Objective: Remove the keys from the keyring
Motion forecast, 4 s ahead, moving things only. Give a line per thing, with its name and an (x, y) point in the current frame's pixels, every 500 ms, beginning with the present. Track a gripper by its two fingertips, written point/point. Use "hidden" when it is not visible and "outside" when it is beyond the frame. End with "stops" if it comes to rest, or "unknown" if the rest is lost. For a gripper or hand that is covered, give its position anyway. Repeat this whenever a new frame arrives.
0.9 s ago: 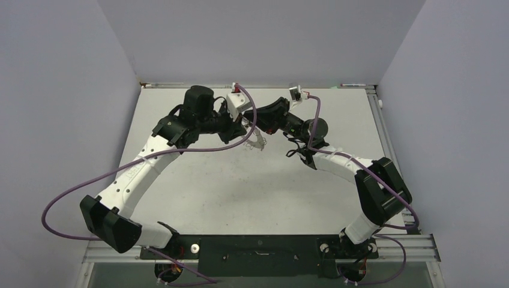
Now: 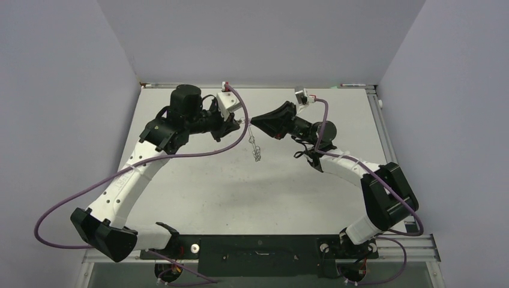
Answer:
large flat metal keyring disc: (254, 143) (228, 155) (223, 159) stops
small key with black tag: (238, 122) (229, 122) (211, 120) (194, 143) (184, 159) (185, 163) stops
robot's left gripper: (238, 124)/(239, 126) (230, 123)/(231, 125) (211, 123)/(212, 125) (185, 148)/(186, 149) (185, 160)/(186, 161) (182, 164)/(187, 165) (170, 139)/(190, 148) (158, 121)/(184, 129) (154, 132)/(181, 137)
robot's right gripper: (252, 120)/(252, 118) (257, 125)/(258, 119) (257, 137)/(260, 120) (260, 143)/(268, 124) (270, 148)/(279, 132) (273, 150)/(283, 134) (279, 142)/(291, 126) (302, 118)/(323, 108) (308, 130)/(331, 121)

